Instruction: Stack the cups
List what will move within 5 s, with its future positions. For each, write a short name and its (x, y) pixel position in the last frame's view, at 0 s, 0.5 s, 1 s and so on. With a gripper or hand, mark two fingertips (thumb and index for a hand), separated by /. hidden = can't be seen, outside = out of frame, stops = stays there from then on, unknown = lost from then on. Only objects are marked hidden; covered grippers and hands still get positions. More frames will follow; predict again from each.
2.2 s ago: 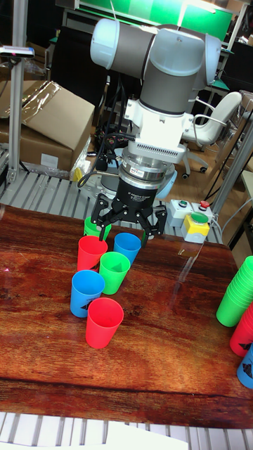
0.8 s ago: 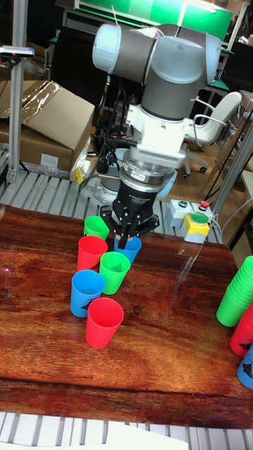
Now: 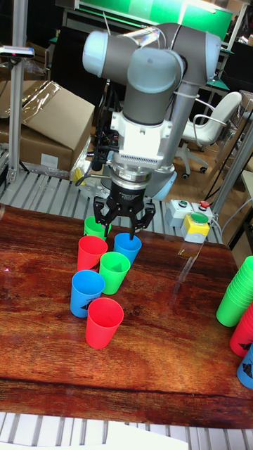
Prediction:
black two-finger gripper: (106, 236)/(131, 240) (104, 238)/(124, 241) (103, 240)/(119, 242) (109, 241)/(117, 242) (114, 241)/(117, 242) (115, 238)/(118, 239) (116, 239)/(119, 240) (116, 241)/(119, 242) (115, 241)/(121, 242) (109, 238)/(125, 240) (101, 235)/(127, 237)

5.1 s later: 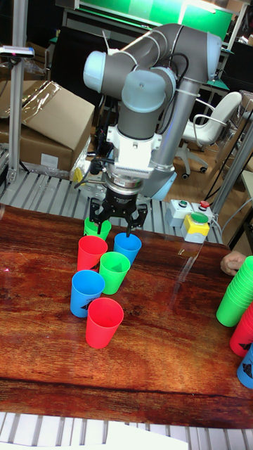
blue plastic cup: (126, 252) (126, 252) (126, 252) (126, 252) (126, 252) (126, 252) (126, 252) (126, 252) (124, 252) (120, 251) (118, 249)
black two-finger gripper: (99, 234)/(128, 237) (96, 237)/(124, 243) (93, 236)/(120, 240) (92, 232)/(117, 233) (101, 231)/(121, 226) (105, 234)/(118, 223) (107, 235)/(115, 223) (102, 237)/(109, 224) (97, 238)/(103, 225) (94, 238)/(99, 225) (93, 240)/(99, 227)
human hand: (228, 265)/(228, 273) (228, 265)/(228, 273) (228, 265)/(228, 273) (228, 265)/(228, 273) (228, 265)/(228, 273) (228, 266)/(227, 273) (224, 270)/(220, 273) (177, 265)/(164, 248) (141, 264)/(133, 239) (128, 265)/(129, 242) (127, 261)/(126, 237)

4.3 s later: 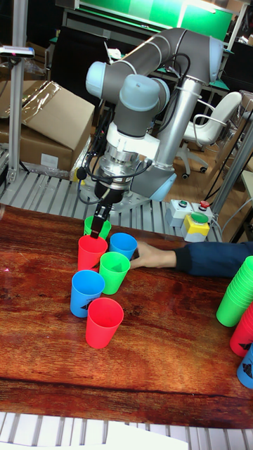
green plastic cup: (96, 235) (96, 235) (96, 235) (95, 236) (94, 236) (93, 237) (96, 236) (94, 233) (92, 231) (89, 227) (89, 223)
red plastic cup: (91, 255) (92, 255) (93, 255) (93, 255) (93, 255) (93, 255) (91, 253) (90, 251) (88, 249) (86, 245) (87, 241)
blue plastic cup: (121, 252) (119, 250) (116, 248) (116, 248) (116, 248) (116, 248) (118, 250) (117, 250) (114, 250) (112, 250) (111, 250)
black two-finger gripper: (94, 238)/(100, 225) (93, 239)/(99, 226) (92, 241)/(98, 228) (93, 241)/(98, 229) (93, 241)/(99, 229) (94, 241)/(98, 231) (95, 239)/(96, 235) (93, 238)/(95, 233) (91, 235)/(93, 230) (89, 231)/(90, 227) (90, 227)/(92, 222)
human hand: (129, 266)/(130, 244) (128, 262)/(127, 239) (127, 259)/(124, 234) (127, 252)/(119, 231) (128, 244)/(113, 228) (139, 240)/(120, 229) (189, 252)/(177, 247) (209, 265)/(202, 264) (217, 269)/(212, 271) stops

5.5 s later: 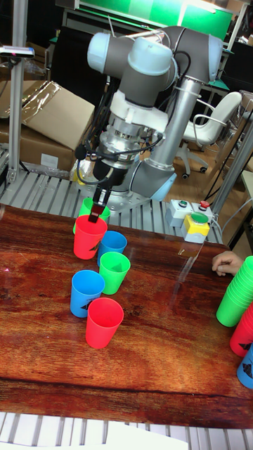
green plastic cup: (91, 218) (96, 213) (103, 212) (113, 217) (123, 223) (125, 225) (123, 227) (123, 228) stops
red plastic cup: (89, 236) (95, 231) (102, 230) (112, 235) (121, 240) (124, 243) (122, 245) (122, 246) (122, 247) stops
black two-finger gripper: (92, 222)/(94, 217) (99, 217)/(101, 213) (106, 216)/(108, 211) (115, 220)/(117, 216) (124, 225)/(126, 221) (127, 228)/(129, 224) (125, 230)/(127, 225) (125, 231)/(126, 226) (124, 232)/(126, 227) stops
human hand: (218, 269)/(213, 270) (218, 269)/(213, 270) (218, 269)/(213, 270) (218, 269)/(213, 270) (218, 269)/(213, 270) (218, 269)/(213, 270) (218, 268)/(213, 270) (218, 268)/(213, 270) (218, 268)/(213, 270) (218, 268)/(213, 270) (214, 267)/(206, 267)

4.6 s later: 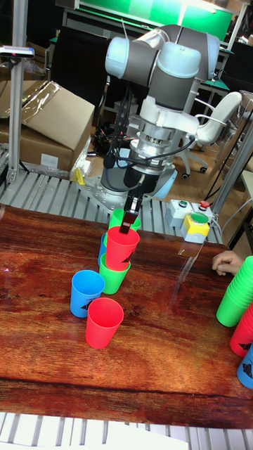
green plastic cup: (122, 230) (121, 229) (121, 229) (121, 228) (121, 227) (121, 226) (118, 234) (116, 243) (115, 246) stops
red plastic cup: (121, 249) (121, 248) (120, 248) (120, 247) (120, 245) (120, 244) (117, 252) (115, 261) (114, 264) stops
black two-finger gripper: (123, 233)/(125, 229) (123, 232)/(124, 228) (122, 232)/(124, 228) (122, 231)/(124, 227) (122, 230)/(124, 226) (122, 229)/(124, 225) (121, 231)/(124, 223) (121, 234)/(125, 221) (119, 238)/(124, 223) (117, 246)/(122, 231) (115, 248)/(119, 233)
human hand: (218, 268)/(213, 270) (213, 267)/(204, 266) (208, 267)/(197, 263) (189, 263)/(176, 256) (170, 258)/(155, 249) (155, 255)/(139, 243) (181, 259)/(170, 252) (207, 263)/(200, 260) (218, 265)/(213, 264) stops

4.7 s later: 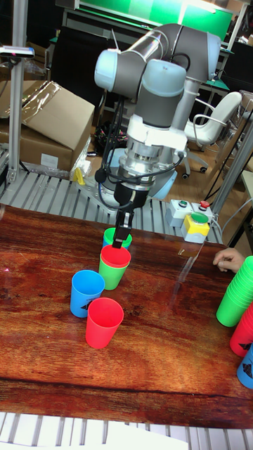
black two-finger gripper: (116, 248)/(121, 232) (114, 249)/(119, 233) (111, 250)/(116, 234) (112, 249)/(117, 233) (114, 248)/(119, 233) (114, 251)/(119, 235) (115, 254)/(119, 238) (115, 255)/(119, 240) (115, 256)/(118, 242) (115, 257)/(118, 244) (116, 254)/(117, 247)

